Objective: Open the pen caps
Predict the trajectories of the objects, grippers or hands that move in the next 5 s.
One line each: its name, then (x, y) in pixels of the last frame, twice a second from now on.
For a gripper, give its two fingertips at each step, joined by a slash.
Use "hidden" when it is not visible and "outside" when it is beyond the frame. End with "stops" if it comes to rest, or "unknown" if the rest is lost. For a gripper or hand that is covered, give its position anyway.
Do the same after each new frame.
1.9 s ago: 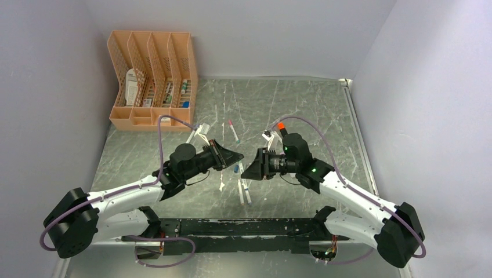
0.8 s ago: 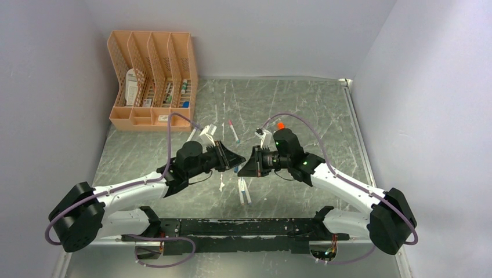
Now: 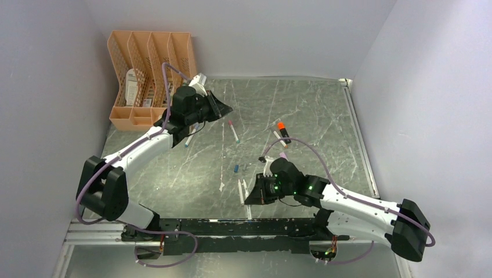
white pen with blue end: (248, 204) (253, 192) stops
robot's left gripper: (231, 110)/(232, 110) (226, 145)/(228, 144) (225, 150)/(227, 150) (225, 152)/(227, 152) (251, 160)/(253, 160) (253, 166)/(255, 166) (251, 166)/(253, 166) (248, 166)/(254, 166) (244, 159)/(256, 160) (216, 143)/(237, 144) (199, 151)/(219, 150)
robot's right gripper: (247, 201)/(248, 201) (252, 188)/(254, 188) (251, 187)/(252, 187) (247, 189)/(252, 188) (258, 167)/(265, 166) (267, 169)/(275, 168) (266, 171)/(274, 170) (266, 171)/(274, 170) (266, 170)/(274, 169) (250, 144)/(259, 143) (233, 136)/(241, 134)

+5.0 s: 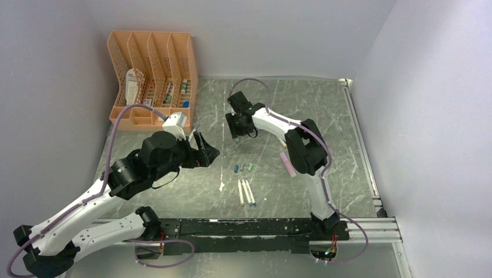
white pen with green end: (234, 134) (236, 131) (261, 122) (260, 148) (257, 165) (252, 166) (250, 168) (249, 170) (247, 172) (249, 185) (253, 190)
pink pen cap: hidden hidden (258, 108) (255, 134) (251, 150) (247, 150) (246, 151) (245, 153) (245, 155) (235, 134) (227, 125)
robot's left gripper: (198, 151)/(218, 151) (198, 153)/(218, 153) (208, 156)/(227, 156) (236, 157)/(250, 157) (243, 154)/(255, 154) (248, 155)/(252, 155) (249, 156)/(250, 156) (246, 156)/(251, 155) (248, 156)/(249, 155) (246, 153)/(247, 152) (232, 124)/(234, 123)
robot's right gripper: (233, 137)/(241, 134) (236, 132)/(238, 132) (259, 124)/(260, 124) (261, 165)/(262, 165) (256, 165)/(257, 165) (251, 166)/(252, 166) (245, 169)/(249, 168) (241, 172)/(242, 172) (241, 173)/(242, 173) (241, 174)/(242, 173) (248, 192)/(249, 191)

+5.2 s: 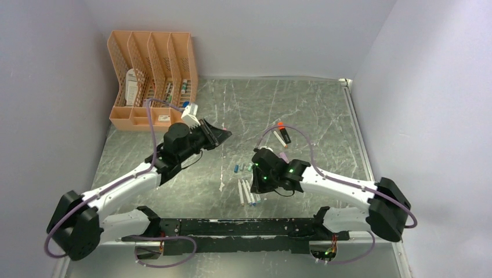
pink pen cap: (226, 130) hidden hidden hidden hidden hidden hidden hidden (251, 165) stops
robot's left gripper: (228, 133)/(230, 132) (223, 146)/(224, 146) (223, 148)/(225, 147) (237, 152)/(238, 152) (261, 163)/(263, 163) (260, 166)/(262, 166) (255, 167)/(257, 167) (253, 167)/(255, 167) (251, 167)/(254, 167) (249, 167)/(254, 167) (248, 154)/(260, 154)
robot's right gripper: (253, 190)/(255, 190) (255, 190)/(257, 190) (253, 191)/(258, 189) (255, 175)/(263, 174) (270, 165)/(278, 165) (271, 166)/(279, 165) (270, 167)/(278, 167) stops

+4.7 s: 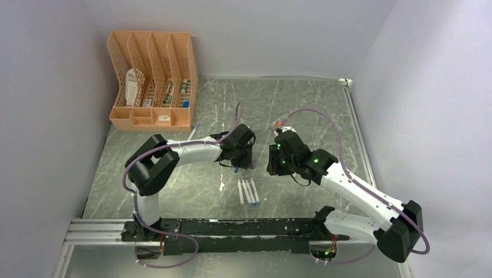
white pen with light blue end: (191, 137) hidden hidden (191, 137) (201, 142) (232, 150) (250, 153) (253, 153) (254, 159) (254, 161) (253, 165)
light blue pen cap: (197, 126) hidden hidden hidden (205, 132) (235, 136) (252, 137) (253, 136) (251, 142) hidden (250, 151)
robot's left gripper: (247, 167)/(253, 167) (231, 135)/(244, 134) (188, 131)/(199, 129) (185, 137)/(195, 136) (198, 143)/(199, 142) (238, 144)/(238, 143) (252, 152)/(252, 152) (252, 152)/(257, 151) (253, 147)/(259, 147) (252, 146)/(258, 146) (250, 144)/(257, 143)
robot's right gripper: (268, 169)/(276, 168) (268, 168)/(276, 167) (267, 168)/(276, 168) (268, 168)/(276, 167) (267, 168)/(275, 168) (250, 167)/(264, 165) (244, 161)/(255, 158) (248, 161)/(249, 161) (249, 169)/(251, 168) (250, 171)/(251, 171) (249, 175)/(250, 175)

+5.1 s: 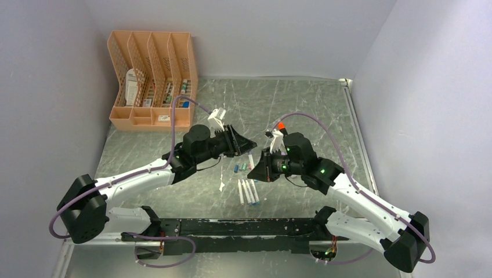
white pen with light blue end: (252, 167) (252, 168) (251, 170) (251, 171) (253, 175) (259, 184) (263, 187) (261, 187) stops
robot's left gripper: (251, 144)/(256, 143) (254, 145)/(255, 145) (254, 147)/(256, 147) (254, 151)/(256, 151) (255, 145)/(256, 145) (227, 100)/(228, 99) (224, 145)/(224, 144) (224, 147)/(225, 147) (224, 147)/(225, 147) (237, 146)/(238, 146) (259, 160)/(260, 160)
robot's right gripper: (249, 175)/(250, 175) (249, 175)/(252, 174) (249, 169)/(250, 169) (250, 169)/(251, 168) (251, 165)/(252, 165) (257, 185)/(258, 185) (264, 186)/(265, 186) (260, 186)/(262, 185) (258, 188)/(262, 187) (259, 182)/(265, 181) (272, 165)/(278, 165)

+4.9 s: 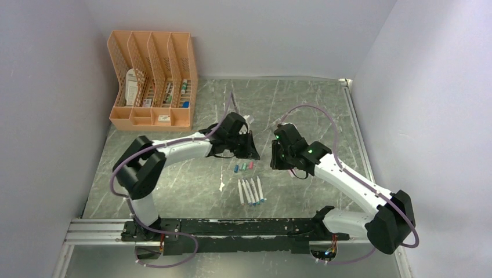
white pen with peach cap: hidden (280, 139) (280, 139) (280, 139) (280, 139) (280, 139) (280, 139) (280, 139) (279, 140) (268, 130) (248, 157)
robot's left gripper: (258, 158)/(259, 158) (261, 162)/(262, 162) (257, 165)/(259, 165) (255, 164)/(259, 164) (259, 148)/(266, 148) (232, 147)/(251, 149) (223, 151)/(242, 153) (223, 152)/(242, 154) (225, 155)/(244, 156) (226, 152)/(244, 154) (231, 141)/(244, 144)
robot's right gripper: (272, 165)/(277, 164) (272, 167)/(278, 166) (271, 169)/(277, 169) (271, 170)/(277, 169) (273, 164)/(279, 163) (270, 136)/(282, 137) (274, 132)/(281, 133) (273, 134)/(279, 134) (279, 140)/(280, 140) (270, 130)/(271, 130) (242, 166)/(242, 165)

